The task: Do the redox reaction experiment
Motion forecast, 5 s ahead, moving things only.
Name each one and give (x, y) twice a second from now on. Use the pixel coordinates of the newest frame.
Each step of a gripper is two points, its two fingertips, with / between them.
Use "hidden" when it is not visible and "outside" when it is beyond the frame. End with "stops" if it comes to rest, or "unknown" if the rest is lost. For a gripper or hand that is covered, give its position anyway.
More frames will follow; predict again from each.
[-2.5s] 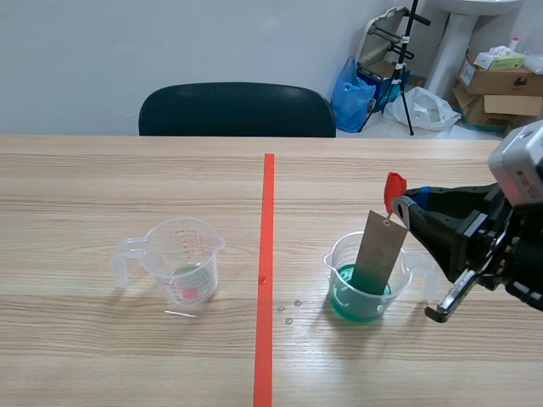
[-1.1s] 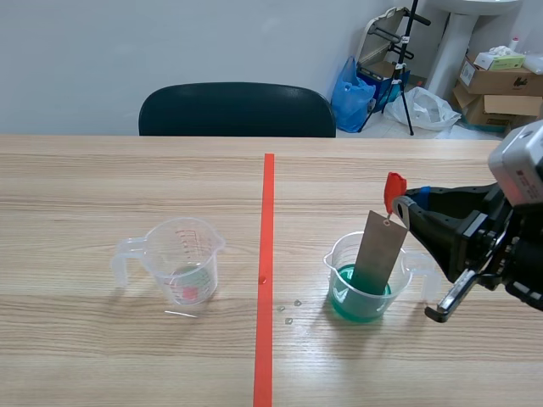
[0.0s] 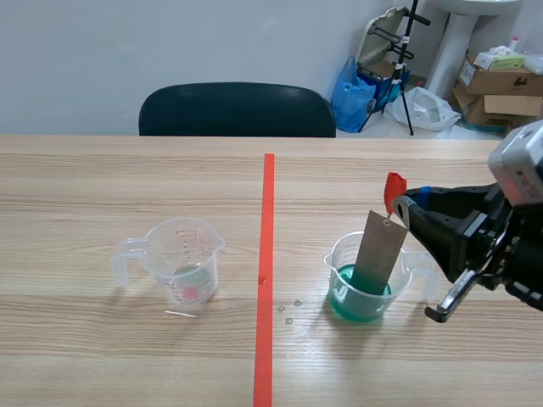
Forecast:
metal plate with red handle: (380, 242) (380, 242) (380, 242) (380, 242) (380, 242) (380, 242) (381, 240) (386, 230) (392, 213) (390, 201) (399, 181)
robot's right gripper: (404, 198)/(405, 196) (404, 198)/(405, 196) (404, 198)/(405, 196) (404, 198)/(405, 196) (404, 198)/(405, 196) (404, 198)/(405, 196) (404, 196)/(405, 195) (409, 181)/(411, 180) (425, 156)/(427, 155) (429, 139)/(430, 137) (439, 114)/(441, 112)

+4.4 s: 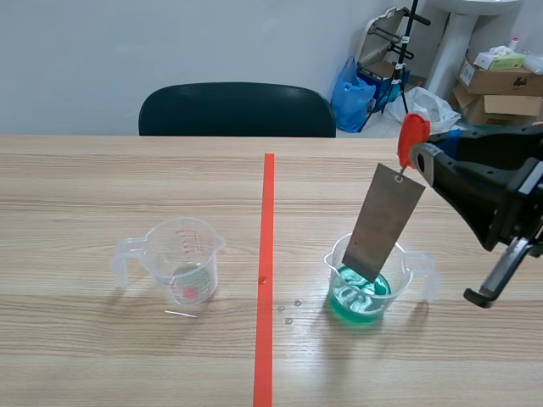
metal plate with red handle: (389, 205) (398, 185) (405, 171) (411, 167) (416, 164) (412, 167) (411, 167) (409, 169) stops
robot's right gripper: (425, 145)/(427, 143) (438, 121)/(440, 119) (435, 101)/(437, 99) (444, 97)/(446, 95) (449, 93)/(451, 91) (448, 92)/(450, 90) (448, 92)/(450, 90) (443, 98)/(445, 96) stops

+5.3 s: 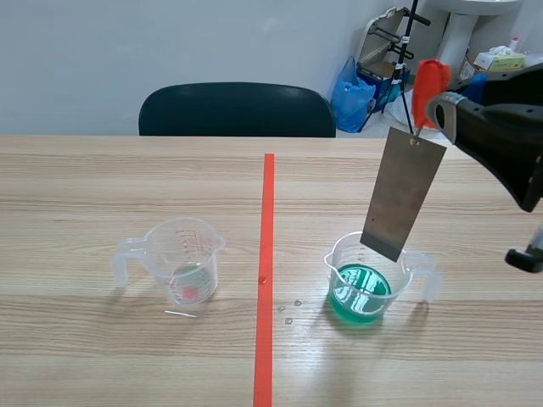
robot's left gripper: outside outside outside outside outside (138, 224)/(138, 224) (274, 218)/(274, 218) (332, 209)/(332, 209) (348, 209)/(348, 209) (289, 206)/(289, 206) (61, 254)/(61, 254)

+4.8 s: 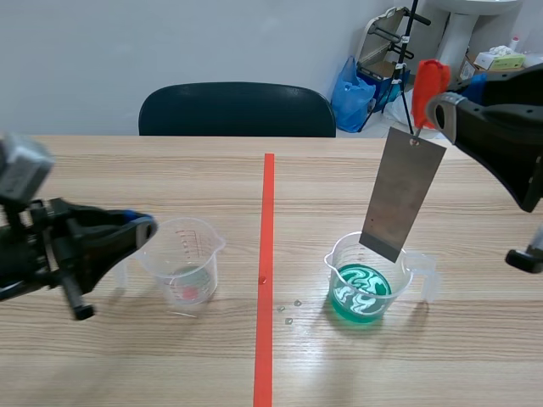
robot's left gripper: (145, 216)/(145, 216) outside outside outside outside stops

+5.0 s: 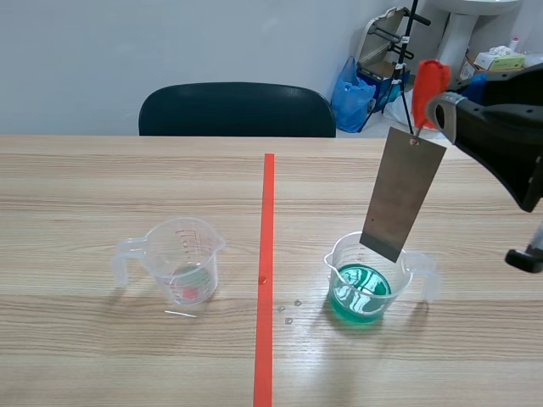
metal plate with red handle: (408, 172) (408, 172) (400, 189) (391, 214) (379, 238) (376, 242) stops
robot's right gripper: (443, 98)/(445, 96) (443, 99)/(445, 96) (432, 125)/(433, 123) (415, 159)/(417, 158) (397, 202)/(398, 200) stops

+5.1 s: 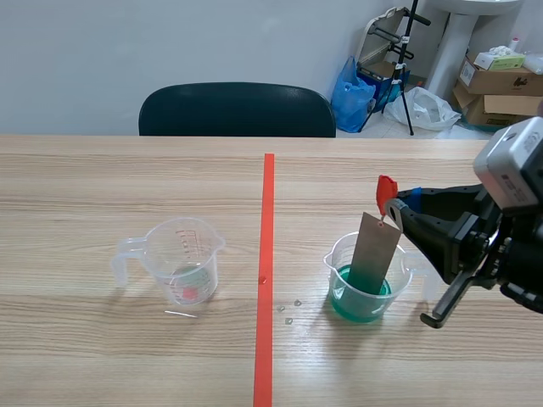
metal plate with red handle: (376, 242) (376, 242) (376, 242) (376, 242) (376, 242) (376, 242) (376, 242) (383, 235) (398, 210) (406, 182) (417, 152)
robot's right gripper: (396, 200)/(397, 198) (396, 200)/(397, 198) (396, 200)/(397, 199) (396, 200)/(397, 199) (396, 200)/(397, 199) (396, 200)/(397, 199) (396, 200)/(397, 199) (407, 192)/(409, 190) (429, 152)/(431, 150) (442, 118)/(444, 116) (470, 62)/(472, 60)

